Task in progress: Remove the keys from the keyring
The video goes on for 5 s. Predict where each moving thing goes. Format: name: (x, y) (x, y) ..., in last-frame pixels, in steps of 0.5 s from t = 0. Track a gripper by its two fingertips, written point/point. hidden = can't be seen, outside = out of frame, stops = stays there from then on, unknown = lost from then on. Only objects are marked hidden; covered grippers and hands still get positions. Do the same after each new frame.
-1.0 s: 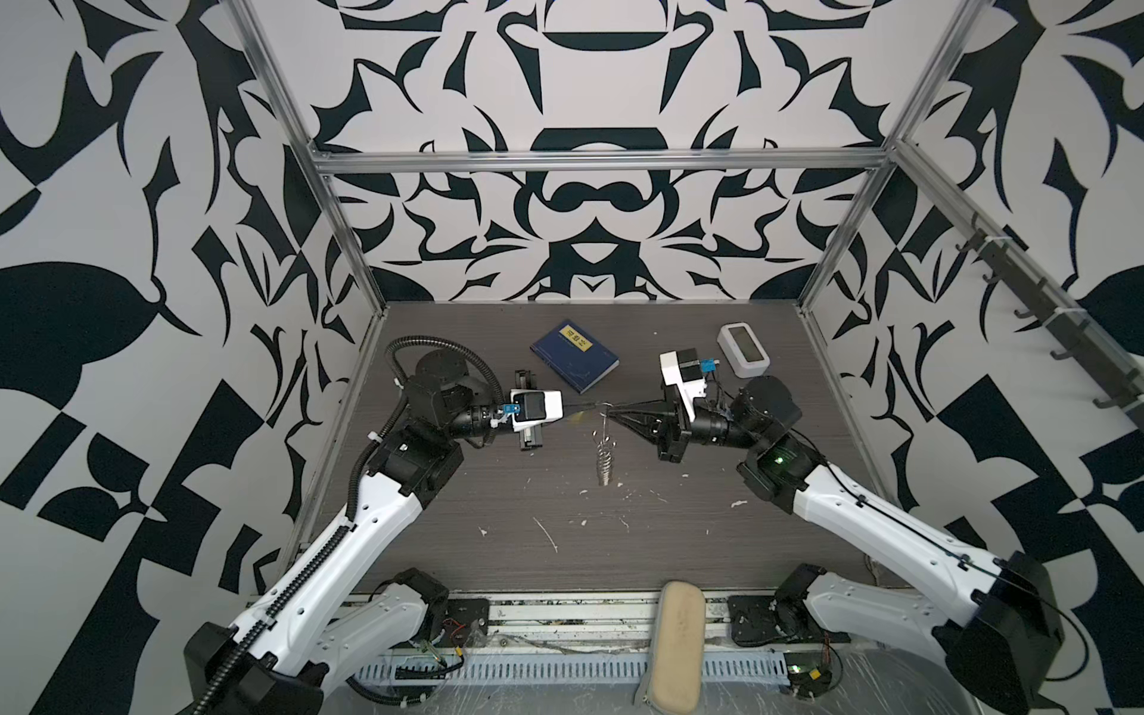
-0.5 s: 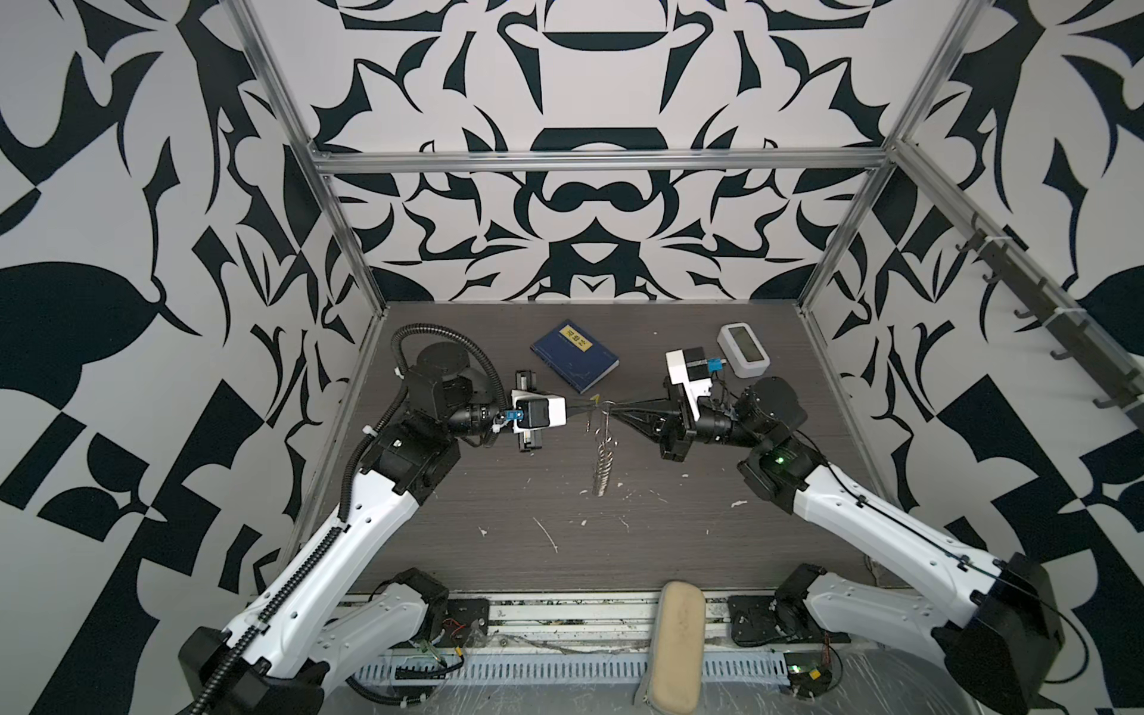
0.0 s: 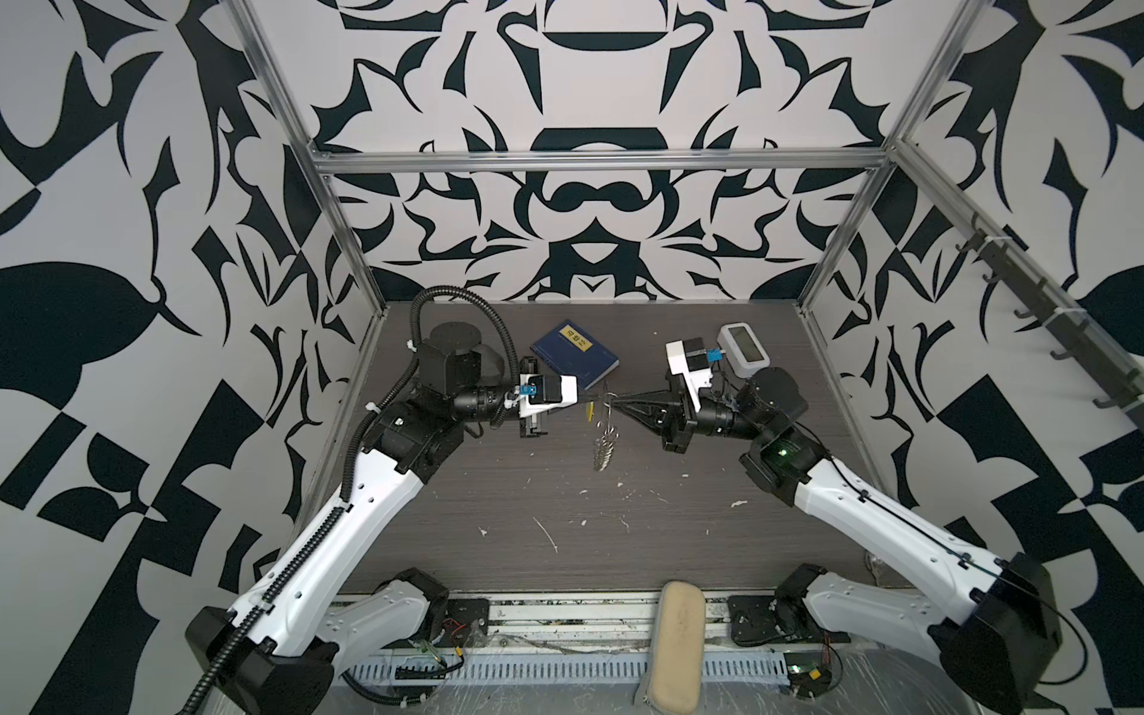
large metal keyring with small rings: (606, 433) (606, 426) (606, 420) (606, 415) (613, 408) (630, 426) (663, 463) (678, 484) stops
key with yellow tag: (590, 409) (592, 398) (594, 386) (594, 378) (592, 461) (605, 552) (613, 576) (613, 576) (613, 576) hidden hidden
robot's left gripper: (593, 393)/(593, 393) (594, 385)/(594, 385) (596, 372)/(596, 372) (603, 360)/(603, 360) (584, 352)/(591, 375) (557, 357)/(573, 379) (549, 404)/(570, 423) (586, 477)/(609, 505) (587, 502)/(613, 536) (600, 524)/(630, 568) (587, 523)/(614, 568)
robot's right gripper: (616, 399)/(616, 399) (616, 393)/(616, 393) (617, 383)/(617, 383) (610, 372)/(610, 372) (624, 368)/(624, 368) (633, 389)/(633, 389) (686, 433)/(686, 433) (675, 448)/(675, 448) (639, 445)/(674, 432) (681, 417)/(719, 409) (683, 418)/(722, 410)

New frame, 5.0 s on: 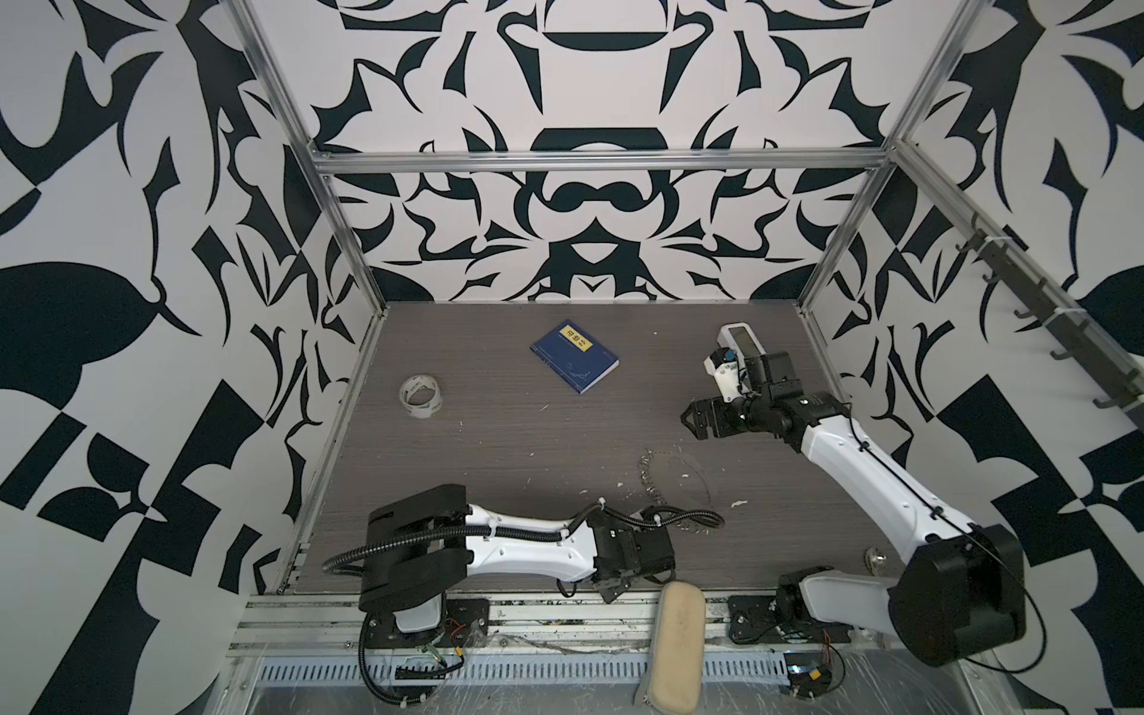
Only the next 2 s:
robot's left gripper: (586, 523)/(614, 568) (547, 438)/(591, 464) (404, 409)/(452, 401) (415, 414)/(459, 407) (407, 406)/(450, 397)
robot's right gripper: (683, 418)/(722, 410) (706, 415)/(750, 412) (729, 428)/(776, 431) (721, 427)/(766, 427) (720, 408)/(765, 408)

